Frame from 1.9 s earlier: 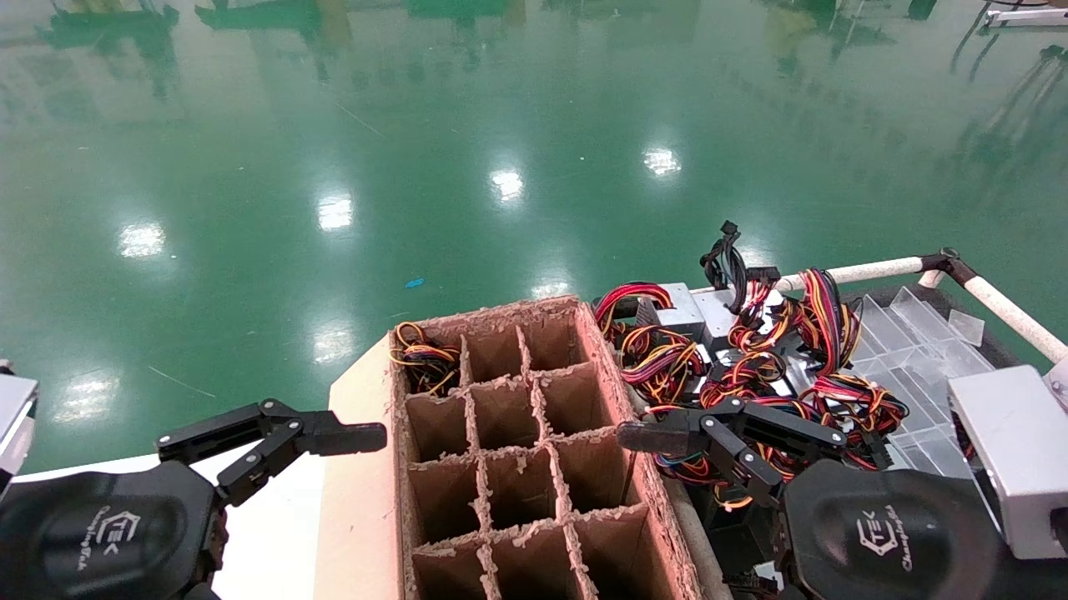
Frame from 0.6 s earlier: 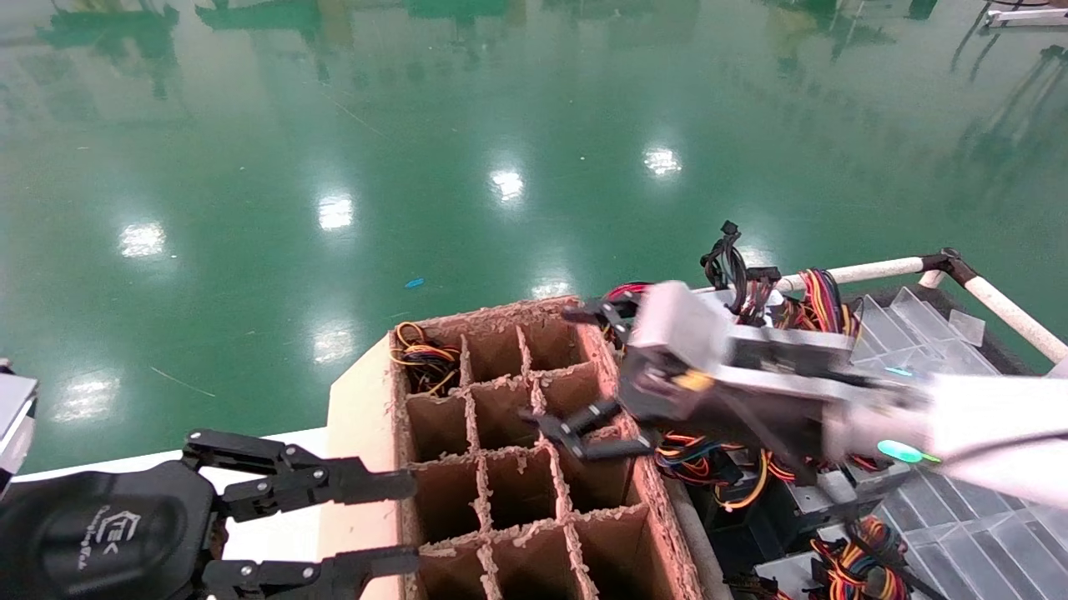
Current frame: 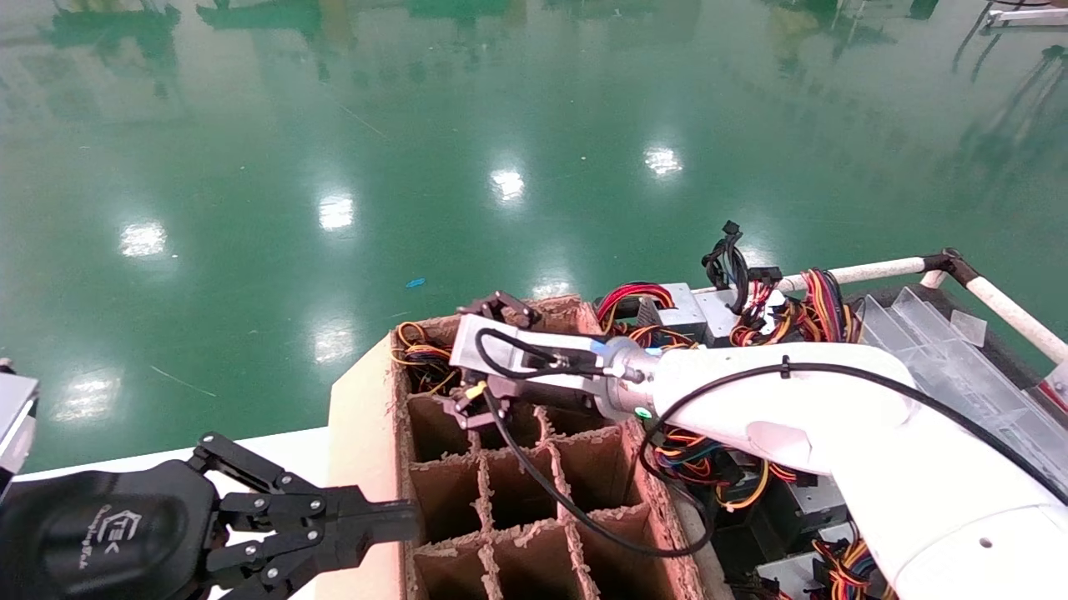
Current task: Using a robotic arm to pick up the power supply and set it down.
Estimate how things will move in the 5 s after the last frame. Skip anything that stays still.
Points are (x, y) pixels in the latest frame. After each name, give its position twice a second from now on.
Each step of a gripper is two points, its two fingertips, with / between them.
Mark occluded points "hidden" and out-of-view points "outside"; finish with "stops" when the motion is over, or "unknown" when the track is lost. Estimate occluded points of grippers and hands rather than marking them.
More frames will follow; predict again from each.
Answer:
grey power supply with coloured cables: (432, 377) (432, 377) (432, 377) (432, 377) (432, 377) (432, 371) (431, 364) (431, 358) (457, 272) (545, 187) (757, 160)
robot's left gripper: (415, 525)/(415, 509) (415, 521)/(415, 512) (415, 521)/(415, 512) (415, 524)/(415, 509) (412, 550)/(412, 487) (396, 597)/(398, 454) outside/(385, 439) stops
robot's right gripper: (445, 397)/(462, 331) (438, 392)/(453, 326) (431, 390)/(445, 326) (430, 390)/(440, 334) (431, 389)/(437, 357) (426, 384)/(429, 373) (426, 357)/(427, 354) (425, 301)/(426, 297) (438, 196)/(440, 192) (567, 87)/(569, 83) (820, 31)/(824, 26)

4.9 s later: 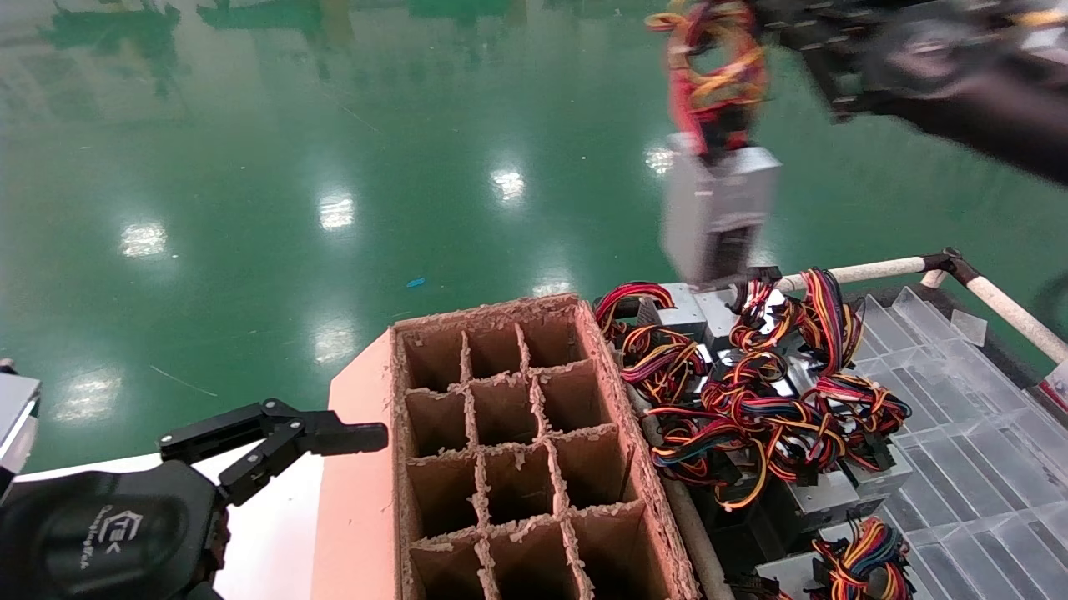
grey power supply with coloured cables: (718, 153) (914, 187) (977, 300) (1039, 414) (1058, 503) (1033, 528) (990, 525) (997, 539) (1024, 559) (1051, 575) (1001, 566)
robot's right gripper: (769, 30)/(772, 26) (1017, 77)/(1023, 73) outside outside outside outside outside outside outside outside (1066, 519)/outside

